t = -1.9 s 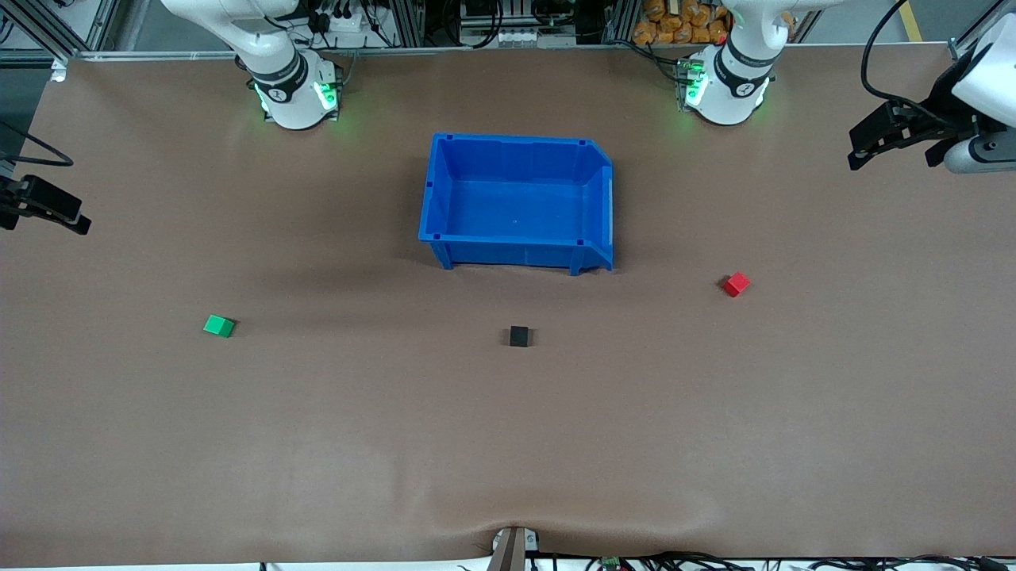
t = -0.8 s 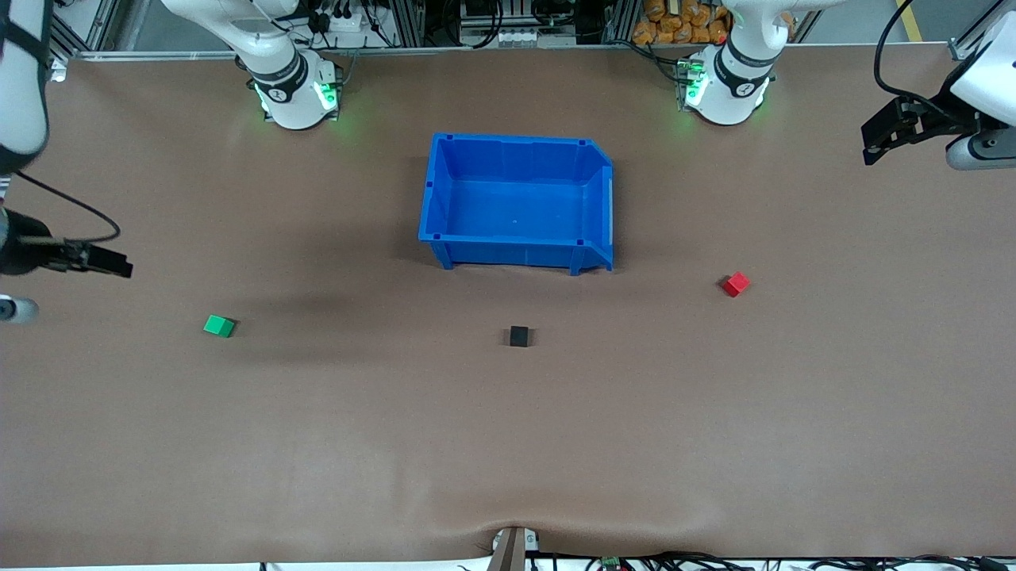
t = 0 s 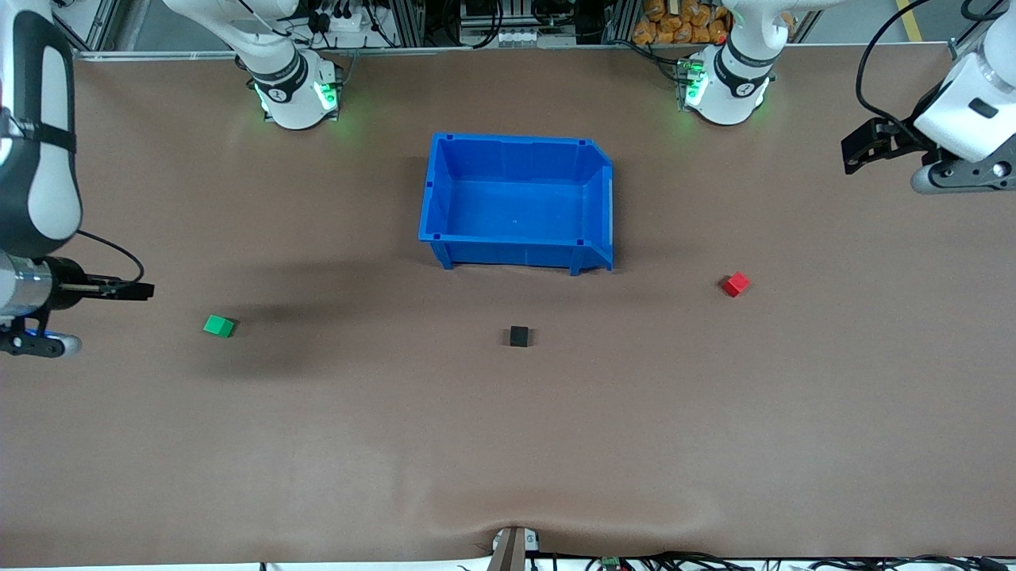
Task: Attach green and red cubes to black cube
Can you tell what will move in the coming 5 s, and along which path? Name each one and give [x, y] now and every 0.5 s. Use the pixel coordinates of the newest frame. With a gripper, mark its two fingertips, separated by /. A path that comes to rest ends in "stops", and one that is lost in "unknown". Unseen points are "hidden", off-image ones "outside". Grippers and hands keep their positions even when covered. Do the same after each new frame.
green cube: [219, 325] [219, 325] [219, 325] [219, 325] [220, 325] [230, 324] [281, 325] [383, 318] [456, 334] [488, 336] [495, 334]
red cube: [735, 284] [735, 284] [735, 284] [735, 284] [735, 284] [735, 284] hidden [741, 282] [740, 283] [729, 288] [700, 299]
robot's left gripper: [852, 173]/[925, 168] [842, 199]/[910, 194] [820, 224]/[881, 218] [793, 239]/[849, 228] [749, 265]/[795, 253] [723, 285]/[755, 261] [725, 293]/[752, 267] [756, 298]/[783, 271] [742, 301]/[767, 273] [738, 295]/[748, 281] [713, 310]/[720, 295]
robot's right gripper: [99, 282]/[151, 289] [146, 296]/[190, 304] [171, 320]/[210, 328] [206, 326]/[237, 335] [215, 328]/[232, 334] [217, 324]/[232, 330] [278, 321]/[290, 332] [383, 308]/[392, 324] [464, 327]/[467, 345] [488, 328]/[490, 345] [496, 326]/[497, 344]

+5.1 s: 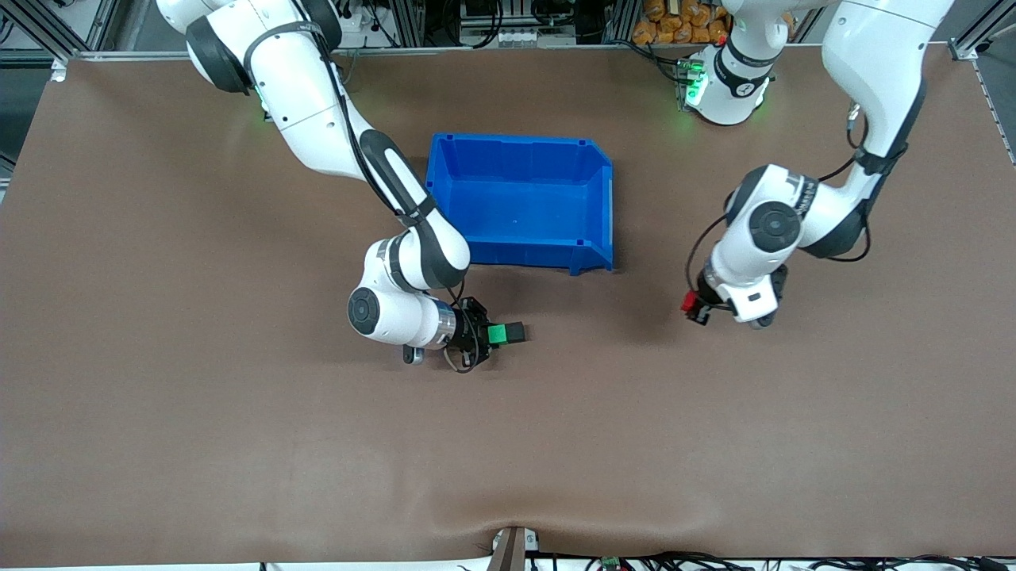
red cube: [692, 301] [630, 310] [568, 319] [548, 326] [539, 333] [536, 337] stops
robot's left gripper: [692, 314]/[698, 298] [613, 335]/[615, 317] [564, 330]/[565, 313] [552, 333]/[552, 315] [545, 338]/[545, 321] [544, 343]/[543, 326] [544, 347]/[541, 330] [538, 350]/[534, 334] [537, 357]/[531, 328] [531, 349]/[541, 307] [600, 307]/[629, 263]
robot's right gripper: [497, 326]/[498, 344] [499, 331]/[499, 348] [492, 326]/[491, 364] [469, 328]/[470, 369] [392, 338]/[406, 380] [277, 366]/[308, 397] [180, 385]/[225, 401] [103, 342]/[156, 353] [76, 279]/[130, 288] [66, 251]/[127, 255] outside/[37, 210]

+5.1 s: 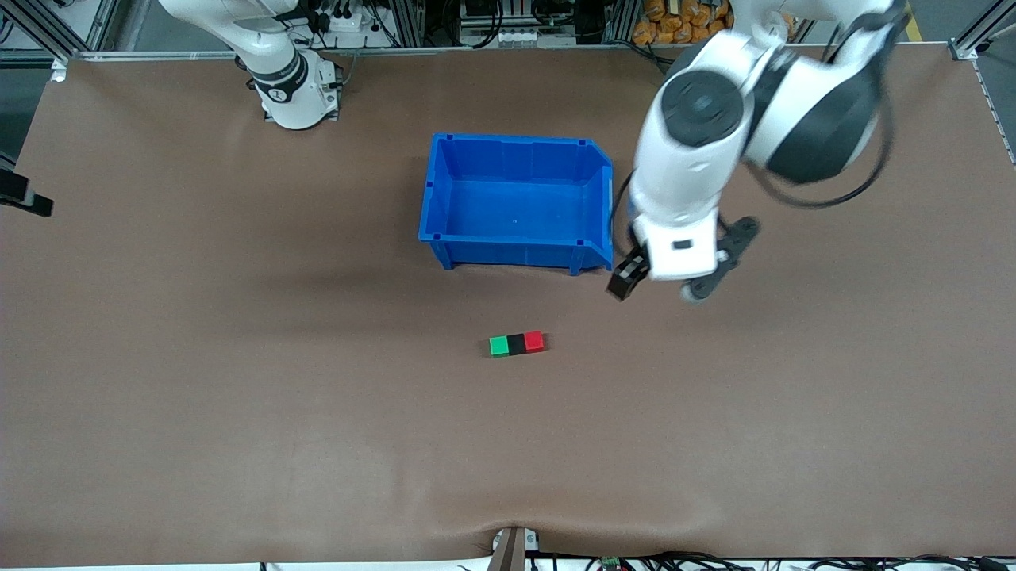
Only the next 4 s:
robot's left gripper: [630, 291]/[666, 248] [767, 248]/[824, 222] [875, 175]/[943, 158] [861, 151]/[932, 145] [849, 155]/[920, 148] [860, 157]/[932, 149] stops
robot's right gripper: outside/[50, 209] [67, 195]/[129, 195] [25, 199]/[89, 201] [23, 213]/[88, 215] [22, 220]/[87, 223] stops

